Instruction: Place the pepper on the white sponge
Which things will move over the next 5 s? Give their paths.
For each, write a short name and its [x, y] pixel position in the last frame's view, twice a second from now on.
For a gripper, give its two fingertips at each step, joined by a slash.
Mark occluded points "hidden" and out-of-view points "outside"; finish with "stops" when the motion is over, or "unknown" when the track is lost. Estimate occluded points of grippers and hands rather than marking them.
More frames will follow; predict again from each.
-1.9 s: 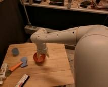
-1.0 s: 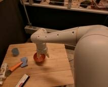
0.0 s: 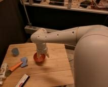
robot's right gripper: [38, 57]/[49, 56] [38, 57]/[49, 56] [38, 57]/[49, 56] [38, 56]/[48, 55] [33, 51]/[43, 48] [25, 52]/[33, 45] [16, 54]/[23, 45] [12, 55]/[18, 47] stops

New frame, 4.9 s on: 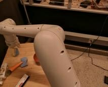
orange toy carrot with green leaves: [13, 69] [13, 69] [13, 69] [13, 69] [13, 69] [13, 69] [13, 69] [13, 69] [14, 67] [15, 63] [16, 61]
robot's right gripper: [12, 55]/[18, 47] [10, 56]/[14, 47] [6, 57]/[9, 48] [8, 63]/[10, 53] [10, 68]/[12, 59] [13, 72]/[13, 63] [12, 73]/[12, 64] [11, 74]/[11, 65] [11, 71]/[11, 68] [12, 63]/[12, 63] [16, 58]/[16, 58]

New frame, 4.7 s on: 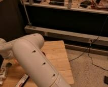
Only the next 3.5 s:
orange toy carrot with green leaves: [15, 62] [17, 61] [19, 61] [20, 61] [21, 60] [22, 62] [22, 62] [22, 63]
robot's right gripper: [14, 60]/[14, 59] [17, 59]/[17, 58] [18, 59]/[19, 59] [18, 61]/[20, 58] [16, 63]/[23, 54] [16, 65]/[23, 55] [16, 65]/[23, 55] [16, 59]/[23, 49]

